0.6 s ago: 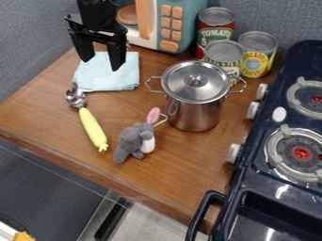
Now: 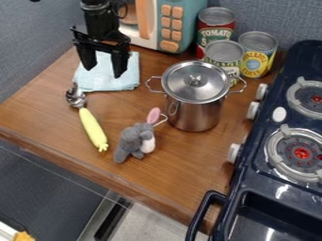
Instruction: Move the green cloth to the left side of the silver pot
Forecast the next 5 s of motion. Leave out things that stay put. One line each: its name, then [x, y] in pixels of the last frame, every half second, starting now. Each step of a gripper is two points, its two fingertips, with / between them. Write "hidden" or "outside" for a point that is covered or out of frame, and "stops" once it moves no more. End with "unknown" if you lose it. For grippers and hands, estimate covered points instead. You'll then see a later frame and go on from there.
light blue-green cloth: [107, 71] [107, 70] [106, 69] [111, 82] [116, 98] [118, 104] [121, 88] [120, 69] [102, 62] [105, 65] [128, 72]
grey plush bunny: [137, 138] [137, 138] [137, 138] [137, 138] [138, 141] [140, 148] stops
black robot gripper: [90, 68]/[118, 76] [90, 69]/[117, 76] [90, 71]/[116, 76] [93, 84]/[119, 90] [97, 98]/[124, 106] [99, 102]/[127, 109] [103, 87]/[130, 94] [104, 70]/[129, 77] [86, 64]/[111, 68] [89, 65]/[114, 71] [112, 71]/[136, 80]

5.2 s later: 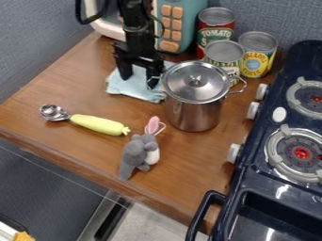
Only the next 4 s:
light blue-green cloth: [140, 80] [142, 81] [129, 70] [123, 70] [119, 92] [122, 83] [126, 74] [123, 82] [121, 94]
black robot gripper: [127, 78]/[151, 88] [128, 79]/[152, 88] [112, 71]/[137, 77] [107, 72]/[132, 78] [101, 94]/[128, 100] [105, 84]/[132, 89] [110, 73]/[135, 78] [106, 82]/[133, 88] [103, 94]/[131, 100]

